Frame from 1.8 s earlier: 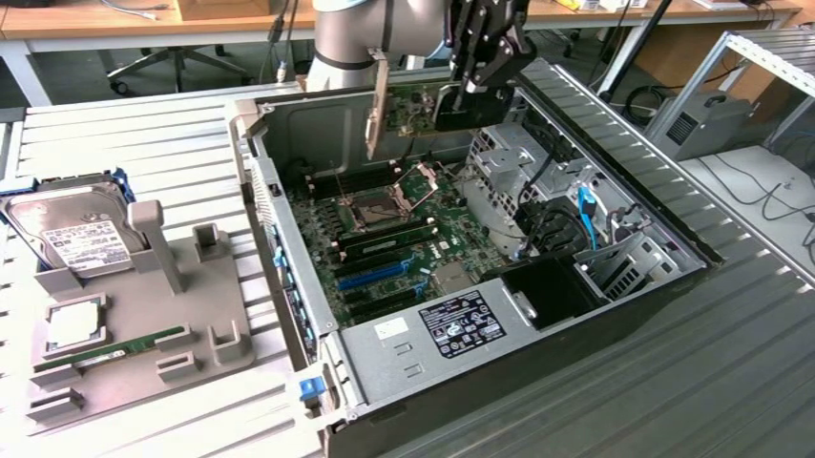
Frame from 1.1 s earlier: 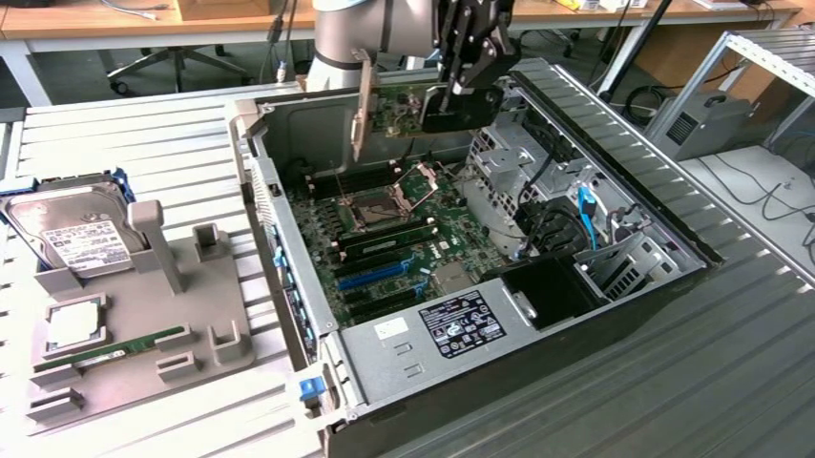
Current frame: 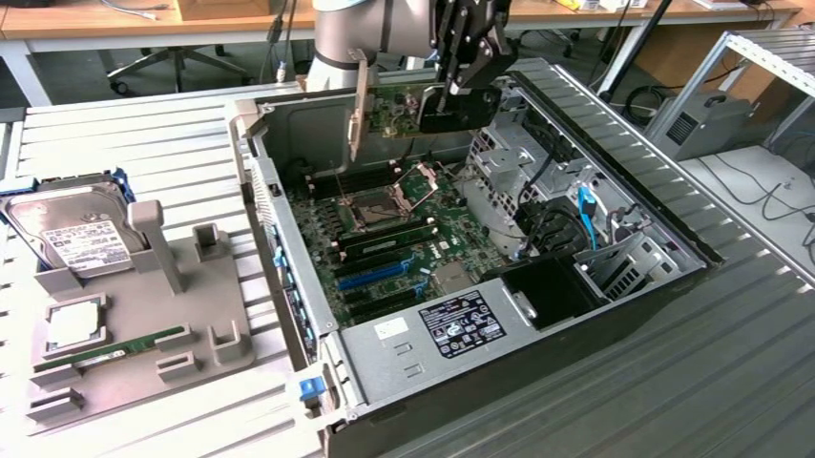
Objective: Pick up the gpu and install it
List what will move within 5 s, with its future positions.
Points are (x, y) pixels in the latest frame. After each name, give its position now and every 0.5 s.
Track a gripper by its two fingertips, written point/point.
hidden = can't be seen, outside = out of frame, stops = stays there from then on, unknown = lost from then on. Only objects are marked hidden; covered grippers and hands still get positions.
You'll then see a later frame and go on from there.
graphics card: (422, 109) (420, 121) (414, 129) (406, 134) (406, 135) (406, 138) (405, 142) (405, 144) (406, 145) (407, 147) (408, 153)
gripper: (442, 94)/(448, 104) (440, 102)/(446, 112) (429, 113)/(434, 123) (425, 117)/(430, 127) (424, 117)/(430, 128) (424, 121)/(429, 132) (423, 125)/(428, 136) (422, 128)/(428, 138) (423, 130)/(428, 140) (424, 132)/(430, 142) (426, 136)/(432, 146)

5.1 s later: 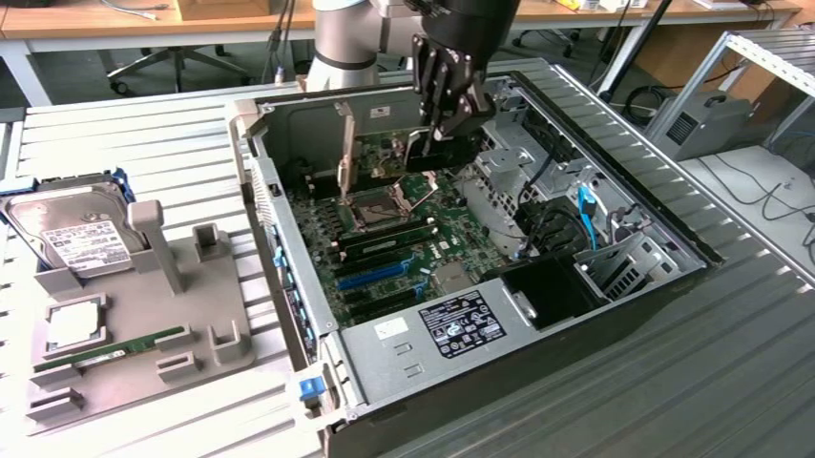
graphics card: (409, 154) (410, 156) (409, 156) (407, 156) (406, 160) (406, 163) (407, 167) (408, 171) (411, 176) (413, 180) (415, 185)
gripper: (427, 137)/(433, 147) (428, 138)/(434, 149) (427, 138)/(433, 149) (425, 139)/(431, 149) (424, 141)/(431, 152) (423, 144)/(429, 155) (424, 148)/(430, 159) (427, 153)/(433, 164) (429, 157)/(435, 168) (432, 162)/(438, 173) (434, 166)/(440, 177)

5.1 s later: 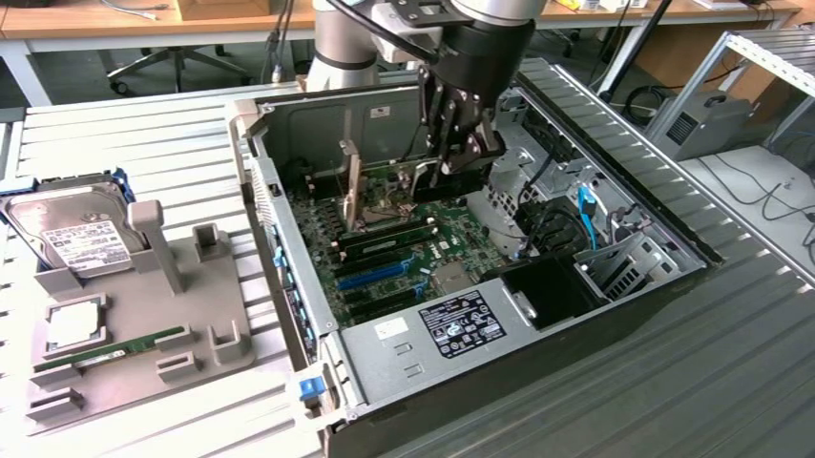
graphics card: (415, 186) (414, 192) (413, 198) (412, 201) (410, 202) (409, 203) (409, 204) (409, 204) (409, 204) (407, 204) (401, 206)
gripper: (434, 167)/(440, 178) (432, 173)/(438, 184) (430, 179)/(436, 191) (429, 184)/(435, 195) (429, 184)/(434, 196) (428, 185)/(434, 196) (428, 185)/(434, 196) (428, 185)/(434, 196) (428, 185)/(434, 196) (425, 185)/(431, 197) (421, 186)/(426, 198)

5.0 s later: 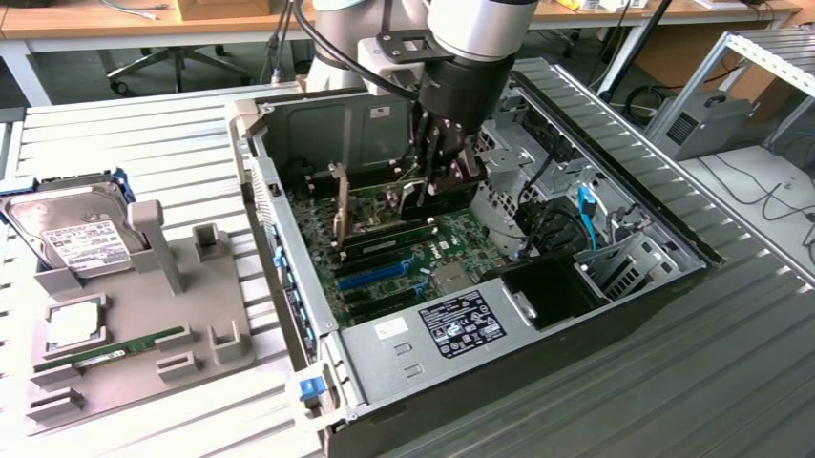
graphics card: (401, 206) (400, 208) (400, 211) (399, 216) (398, 222) (397, 227) (396, 232) (395, 234) (394, 236) stops
gripper: (421, 186)/(426, 198) (419, 189)/(425, 201) (419, 190)/(424, 201) (418, 195)/(423, 206) (416, 200)/(422, 211) (414, 208)/(419, 219) (413, 213)/(418, 225) (412, 217)/(417, 228) (411, 219)/(416, 230) (410, 221)/(415, 232) (412, 225)/(417, 236)

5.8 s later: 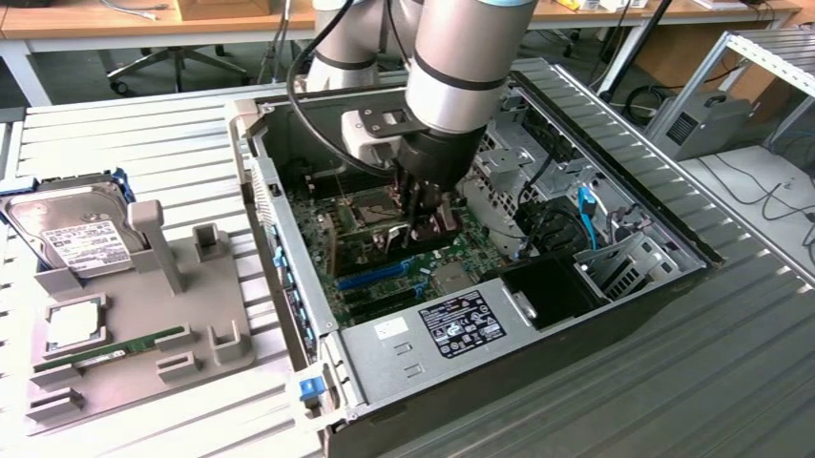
graphics card: (388, 243) (386, 244) (384, 245) (382, 246) (380, 248) (379, 248) (377, 249) stops
gripper: (406, 228)/(411, 239) (402, 229)/(407, 240) (400, 230)/(405, 241) (398, 231)/(403, 242) (397, 232)/(401, 244) (395, 234)/(400, 245) (393, 234)/(398, 246) stops

